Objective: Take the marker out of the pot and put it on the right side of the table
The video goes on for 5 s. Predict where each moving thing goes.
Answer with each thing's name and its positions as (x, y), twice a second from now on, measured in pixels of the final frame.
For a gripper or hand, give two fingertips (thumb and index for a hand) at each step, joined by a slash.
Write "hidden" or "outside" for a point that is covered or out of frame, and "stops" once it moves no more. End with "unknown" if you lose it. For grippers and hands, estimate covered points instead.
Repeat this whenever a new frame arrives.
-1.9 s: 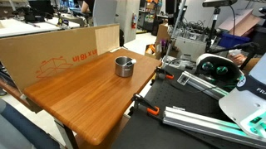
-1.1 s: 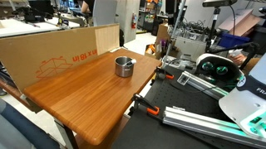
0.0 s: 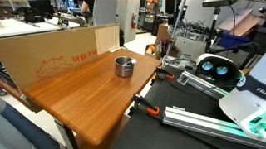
human hand: outside outside outside outside (257, 1)/(252, 1) (250, 2)/(244, 2) (243, 2)/(237, 2) (244, 1)/(238, 2) (241, 4)/(235, 4) stops
gripper: (175, 17)/(171, 24) (175, 17)/(171, 24) (175, 17)/(171, 24) (175, 19)/(172, 26) (170, 29)/(167, 35) (161, 48)/(158, 54) (147, 57)/(142, 64) (139, 57)/(134, 63) (141, 54)/(135, 59) (141, 57)/(135, 62) (139, 61)/(136, 65)

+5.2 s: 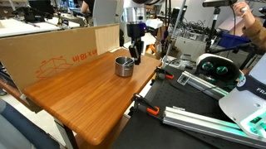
black and white marker: (128, 64) (128, 62) (127, 59) (129, 53) (132, 43) (140, 43) (142, 47) (141, 52) (139, 57) stops
human hand: (241, 6)/(234, 5) (246, 4)/(240, 3) (251, 2)/(246, 1) (254, 1)/(249, 0) (254, 1)/(249, 0) (247, 4)/(242, 4) (238, 11)/(233, 10) (230, 18)/(224, 18) (222, 26)/(216, 26) (222, 26)/(216, 26) (225, 23)/(219, 23)
gripper: (138, 63)/(137, 64) (138, 63)/(137, 64) (137, 60)/(136, 62) (138, 53)/(137, 54) (143, 43)/(142, 44) (152, 41)/(151, 42) (157, 46)/(156, 47) (154, 52)/(153, 53) (149, 60)/(148, 62) (149, 61)/(147, 63) (148, 59)/(145, 65)

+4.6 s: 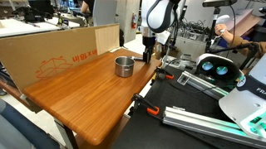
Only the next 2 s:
human hand: (222, 26)/(216, 26) (225, 22)/(219, 22) (230, 16)/(224, 15) (240, 5)/(235, 4) (238, 18)/(232, 18)
gripper: (148, 61)/(147, 64) (148, 59)/(145, 65) (147, 57)/(143, 64) (142, 49)/(139, 55) (140, 39)/(136, 46)

